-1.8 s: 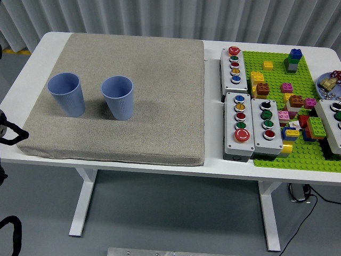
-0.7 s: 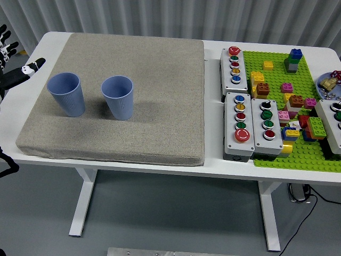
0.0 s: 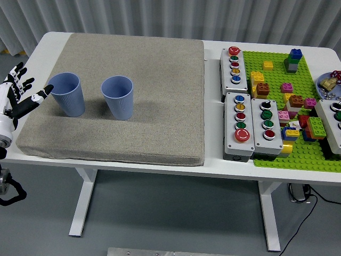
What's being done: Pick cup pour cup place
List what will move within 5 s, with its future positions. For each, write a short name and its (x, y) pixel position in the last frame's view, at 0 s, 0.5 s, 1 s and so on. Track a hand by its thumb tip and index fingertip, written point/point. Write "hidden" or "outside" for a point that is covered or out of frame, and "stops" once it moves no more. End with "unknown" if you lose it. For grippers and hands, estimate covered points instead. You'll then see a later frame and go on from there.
white and black robot hand: (52, 86)/(22, 63) (55, 90)/(29, 70) (63, 98)/(38, 79) (69, 103)/(45, 84) (75, 106)/(50, 86) (78, 109)/(52, 86) (84, 105)/(58, 84) (82, 103)/(55, 85) (83, 101)/(55, 84) (84, 98)/(55, 82) (84, 95)/(55, 80)

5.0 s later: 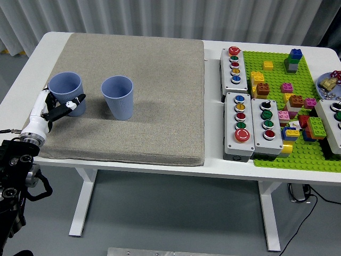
blue ribbed plastic cup: (69, 94) (69, 93) (70, 93) (69, 94) (69, 95) (68, 95) (64, 93) (61, 91) (56, 85) (56, 79) (66, 77)
white and black robot hand: (84, 95)/(55, 80) (86, 96)/(57, 82) (87, 97)/(60, 84) (85, 98)/(60, 85) (83, 97)/(60, 86) (83, 95)/(59, 82) (80, 93)/(55, 79) (78, 92)/(52, 78) (73, 87)/(46, 70) (74, 85)/(46, 63) (83, 87)/(57, 59)

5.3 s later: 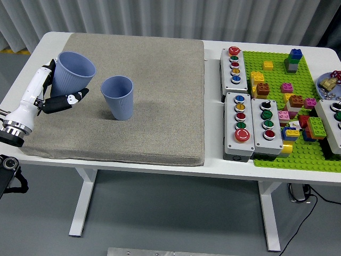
blue ribbed plastic cup: (72, 77) (78, 75) (83, 76) (87, 77) (89, 77) (90, 76) (88, 75) (87, 75) (89, 75) (90, 73) (89, 72)
white and black robot hand: (87, 90)/(65, 58) (93, 91)/(75, 55) (95, 94)/(84, 57) (96, 95)/(91, 56) (96, 94)/(96, 56) (97, 93)/(98, 55) (95, 93)/(96, 55) (94, 93)/(97, 55) (96, 92)/(100, 55) (95, 90)/(102, 53) (95, 89)/(103, 53)

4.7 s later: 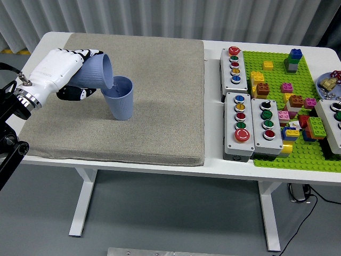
blue ribbed plastic cup: (90, 72) (89, 73) (91, 73) (89, 71) (87, 67) (82, 58) (62, 54) (63, 74) (64, 90) (67, 94) (67, 94)
white and black robot hand: (95, 89)/(103, 52) (94, 89)/(103, 53) (95, 90)/(105, 54) (94, 88)/(103, 52) (94, 84)/(99, 47) (94, 75)/(84, 38) (81, 60)/(51, 38) (81, 77)/(52, 61) (82, 92)/(53, 78) (84, 95)/(56, 83) (84, 95)/(56, 83)

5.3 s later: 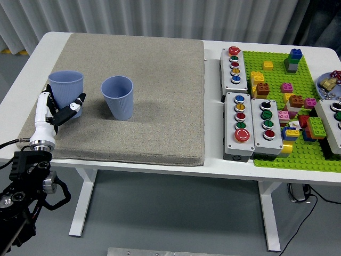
blue ribbed plastic cup: (67, 94) (67, 93) (68, 93) (69, 95) (69, 97) (70, 99) (69, 100) (69, 101) (73, 100) (74, 99) (76, 100)
white and black robot hand: (84, 94)/(56, 82) (85, 93)/(56, 81) (85, 94)/(57, 82) (86, 96)/(58, 83) (86, 98)/(58, 85) (86, 100)/(59, 88) (85, 101)/(58, 89) (85, 102)/(59, 91) (89, 102)/(63, 90) (90, 100)/(63, 91) (92, 99)/(64, 88)
human hand: outside outside outside outside outside outside (164, 6)/(165, 12) (131, 28)/(127, 39) (113, 55)/(104, 67) (113, 60)/(105, 71) (176, 17)/(175, 22)

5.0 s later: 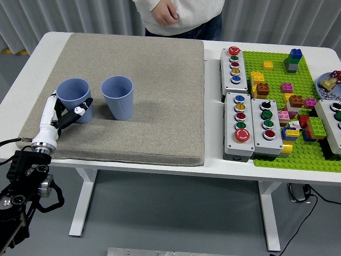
white and black robot hand: (92, 99)/(64, 88) (90, 102)/(64, 85) (86, 105)/(63, 81) (77, 106)/(53, 79) (62, 82)/(34, 52) outside outside outside outside outside outside
human hand: (176, 17)/(175, 22) (227, 27)/(224, 34) (278, 39)/(272, 45) outside outside outside outside outside outside outside outside

